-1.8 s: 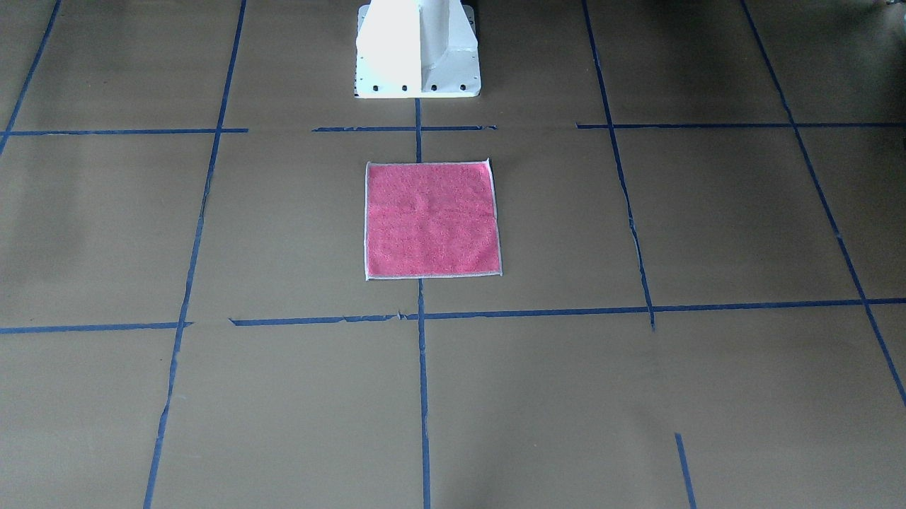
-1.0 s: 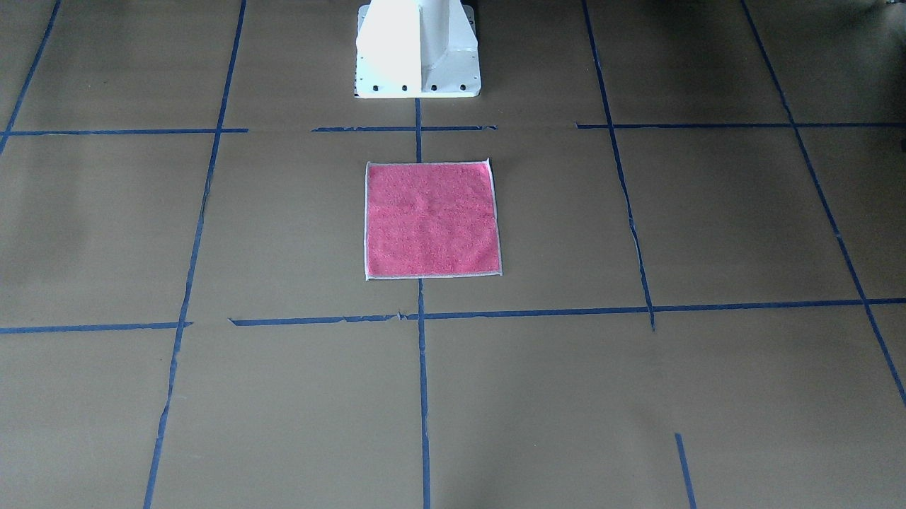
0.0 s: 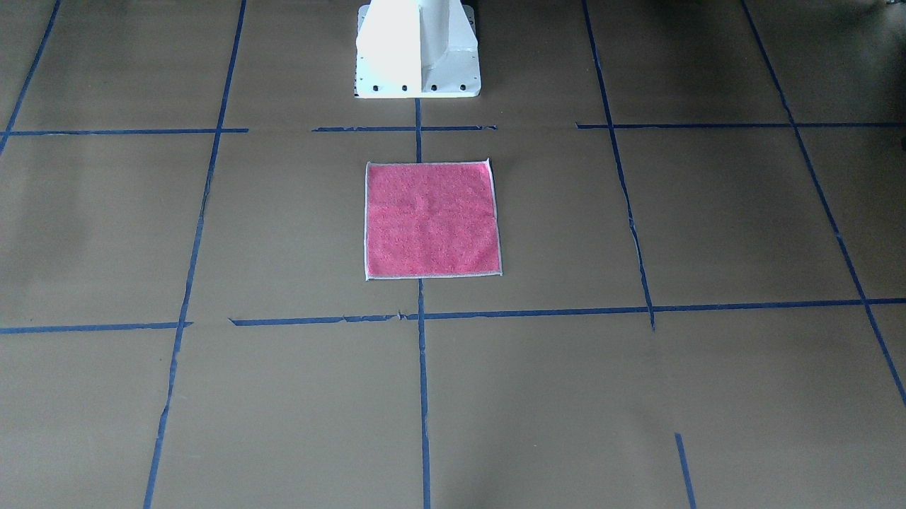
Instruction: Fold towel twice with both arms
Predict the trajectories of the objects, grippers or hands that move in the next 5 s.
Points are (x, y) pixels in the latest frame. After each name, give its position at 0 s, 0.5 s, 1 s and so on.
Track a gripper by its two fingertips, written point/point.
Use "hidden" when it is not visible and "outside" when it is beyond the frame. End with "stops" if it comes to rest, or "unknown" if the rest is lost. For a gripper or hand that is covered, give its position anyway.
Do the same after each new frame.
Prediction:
robot's left gripper: outside outside outside/(905, 147) outside/(900, 149) outside/(900, 152) outside/(900, 154) (901, 186)/(850, 178) (786, 189)/(745, 186) (654, 157)/(617, 161) (562, 149)/(525, 157) (536, 149)/(497, 161)
robot's right gripper: outside outside outside outside (9, 176)/outside (93, 177)/(43, 182) (194, 177)/(148, 177) (298, 162)/(252, 165) (363, 144)/(318, 142) (380, 157)/(341, 149) (385, 169)/(353, 159)

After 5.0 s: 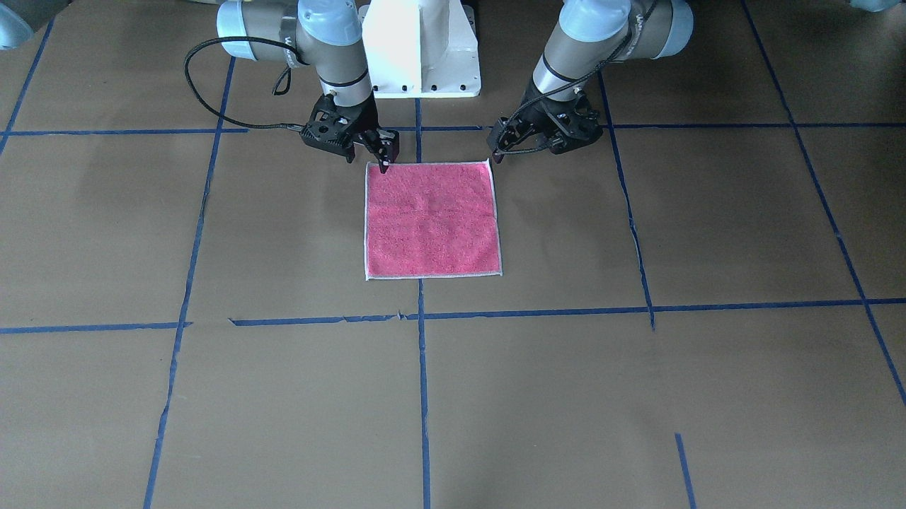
robot's left gripper: (535, 149)/(497, 161) (534, 150)/(496, 162) (535, 151)/(496, 162) (522, 145)/(485, 158) (512, 154)/(479, 166) (497, 164)/(477, 171) (496, 167)/(479, 173) (492, 164)/(478, 169) (490, 160)/(477, 165) (484, 162)/(483, 162) (478, 155)/(477, 155)
robot's right gripper: (385, 169)/(354, 160) (384, 170)/(358, 162) (374, 166)/(369, 165) (372, 163)/(372, 163) stops

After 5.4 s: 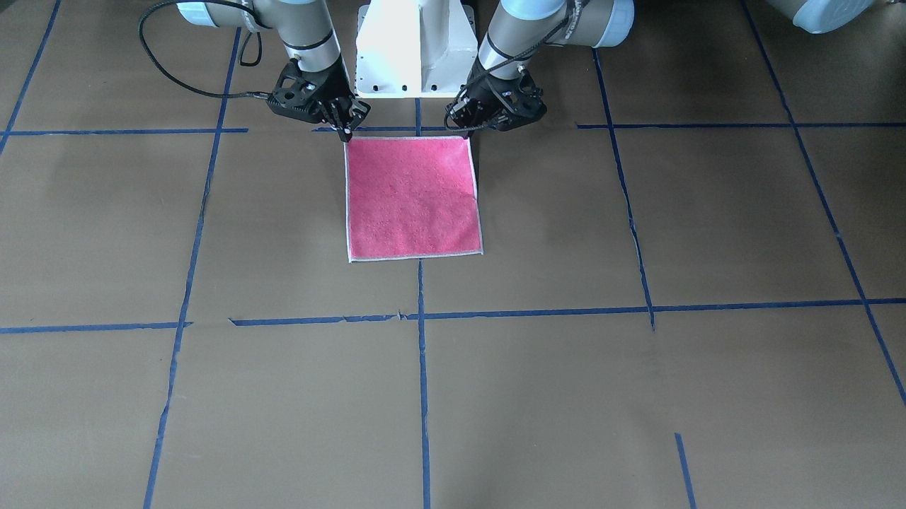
pink and grey towel: (412, 198) (412, 207) (412, 216) (412, 221) stops
robot's left gripper: (465, 138)/(465, 138) (461, 135)/(461, 135) (470, 169)/(470, 169) (475, 202)/(475, 202) (479, 218)/(478, 218) (482, 229)/(476, 231) (489, 222)/(462, 231) (481, 207)/(458, 219) (484, 198)/(460, 215) (481, 191)/(459, 209) (477, 195)/(465, 205)
robot's right gripper: (349, 139)/(348, 139) (345, 143)/(345, 143) (351, 185)/(351, 185) (341, 216)/(340, 215) (348, 227)/(347, 227) (347, 231)/(346, 230) (367, 229)/(339, 218) (352, 211)/(319, 198) (340, 210)/(305, 195) stops

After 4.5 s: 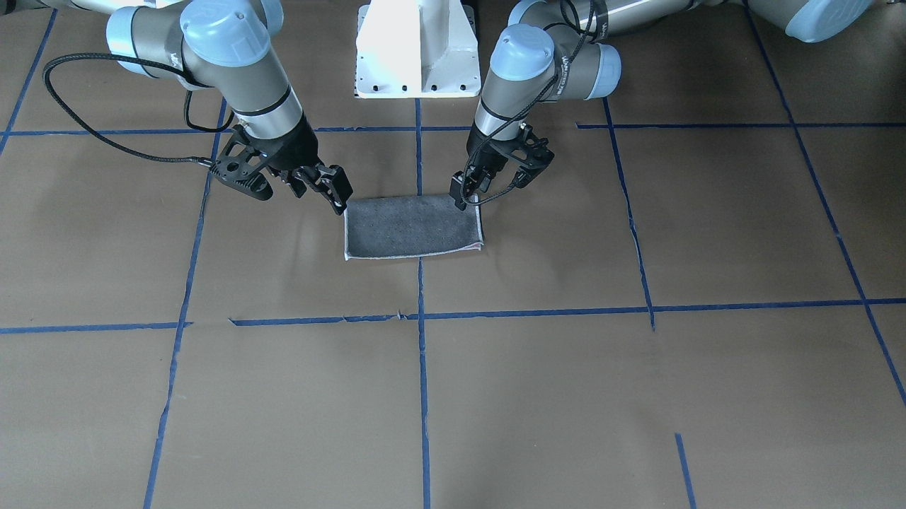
robot's left gripper: (481, 191)/(459, 209) (477, 195)/(465, 205) (475, 197)/(475, 198) (493, 200)/(493, 200) (479, 208)/(478, 208) (422, 189)/(421, 189) (391, 187)/(390, 187) (382, 189)/(379, 190) (390, 175)/(356, 179) (425, 166)/(381, 166) (523, 208)/(476, 206)
robot's right gripper: (341, 209)/(304, 194) (341, 209)/(304, 193) (342, 208)/(305, 193) (342, 208)/(304, 192) (327, 201)/(285, 183) (307, 202)/(266, 183) (303, 203)/(262, 184) (303, 203)/(262, 184) (301, 205)/(260, 186) (282, 213)/(240, 194) (210, 221)/(162, 207)

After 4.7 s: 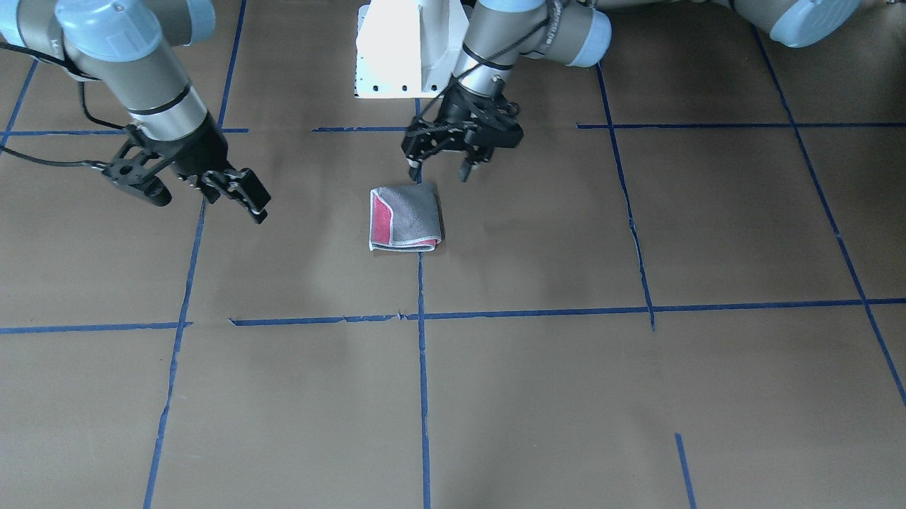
robot's left gripper: (458, 181)/(413, 180) (570, 219)/(523, 217) (711, 227)/(660, 217) (848, 203)/(796, 188) outside/(887, 159) outside/(903, 146) outside/(899, 140) stops
robot's right gripper: (260, 218)/(217, 200) (169, 220)/(118, 210) (72, 206)/(16, 204) outside outside outside outside stops

